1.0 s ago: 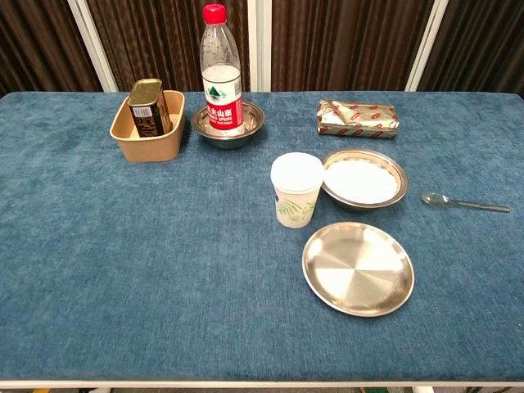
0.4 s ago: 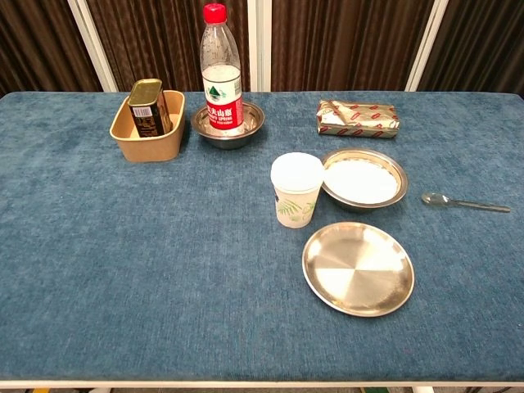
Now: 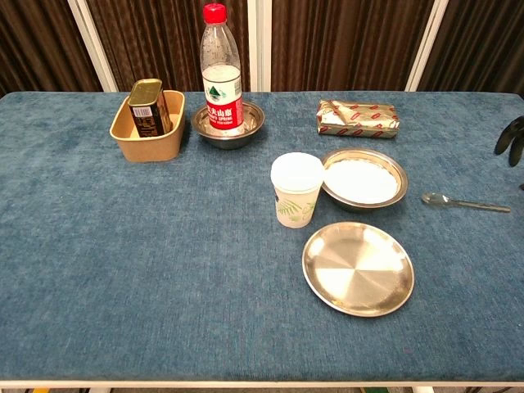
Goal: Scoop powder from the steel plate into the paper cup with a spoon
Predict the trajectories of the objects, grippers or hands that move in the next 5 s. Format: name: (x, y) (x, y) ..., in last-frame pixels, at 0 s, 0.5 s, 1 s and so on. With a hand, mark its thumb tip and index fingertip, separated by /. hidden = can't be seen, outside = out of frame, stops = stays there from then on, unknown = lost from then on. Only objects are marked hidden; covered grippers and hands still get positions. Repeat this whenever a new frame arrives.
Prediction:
clear plastic spoon: (464, 203) (464, 203) (464, 203) (464, 202) (463, 202) (477, 191) (452, 144) (392, 166) (375, 168) (386, 167) (399, 156)
five-fingered robot hand: (520, 188)/(513, 164) (479, 207)/(477, 192) (473, 207)/(477, 199) (472, 209)/(478, 201) (469, 210)/(478, 203) (487, 196)/(494, 189) (465, 145)/(471, 136) (408, 162)/(412, 152) (386, 165)/(390, 155) (398, 168)/(403, 158) (415, 157)/(421, 148)

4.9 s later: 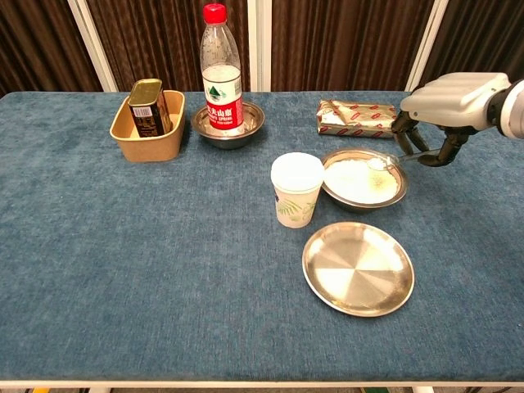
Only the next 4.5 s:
clear plastic spoon: (404, 159) (382, 145) (345, 141) (316, 138) (304, 136) (313, 133) (345, 148) (372, 216) (358, 252) (353, 256)
five-fingered robot hand: (420, 160)/(426, 151) (397, 146)/(402, 137) (360, 139)/(365, 128) (328, 131)/(326, 122) (313, 131)/(309, 120) (326, 128)/(320, 117) (357, 148)/(361, 134) (384, 219)/(388, 205) (378, 254)/(373, 234) outside

